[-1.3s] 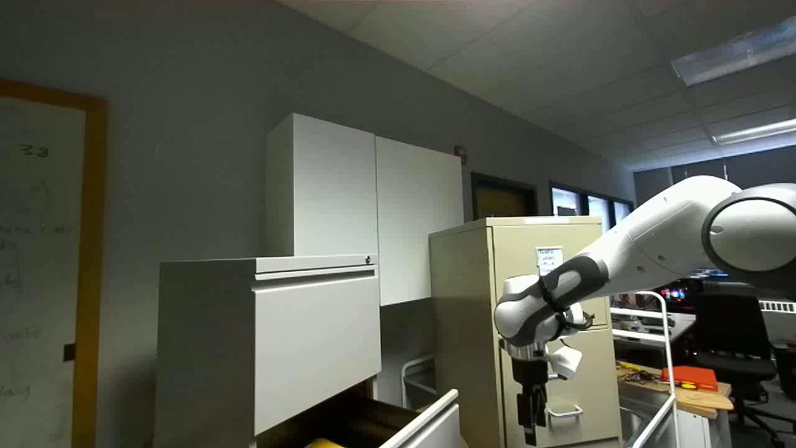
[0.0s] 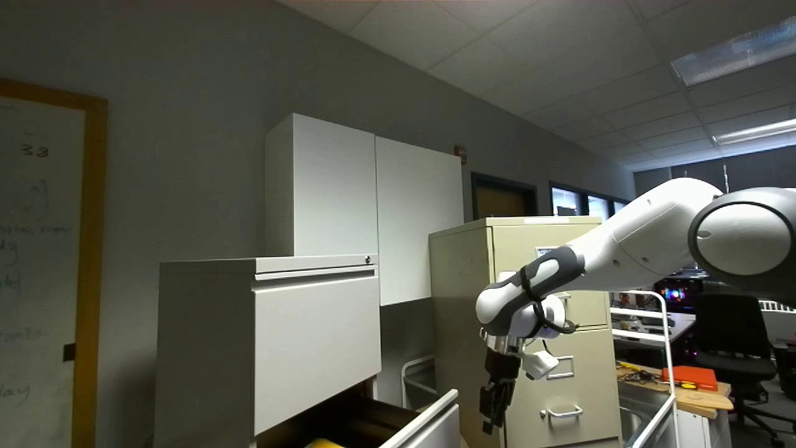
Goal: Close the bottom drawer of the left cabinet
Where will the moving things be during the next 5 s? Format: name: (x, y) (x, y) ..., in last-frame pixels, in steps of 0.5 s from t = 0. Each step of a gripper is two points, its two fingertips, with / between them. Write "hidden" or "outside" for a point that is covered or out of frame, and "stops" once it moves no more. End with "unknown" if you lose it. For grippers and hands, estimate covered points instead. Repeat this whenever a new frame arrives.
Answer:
light gray cabinet drawer: (381, 424) (380, 424) (377, 424) (371, 424) (361, 424) (350, 424) (340, 424) stops
gripper: (499, 425)/(489, 432) (469, 427)/(468, 428) (456, 422)/(456, 422) (432, 407)/(432, 406) (401, 408)/(401, 408) (376, 405)/(376, 405) (356, 393)/(355, 393) (343, 375)/(343, 375) (357, 387)/(357, 387) (381, 425)/(380, 425) (375, 425)/(375, 425)

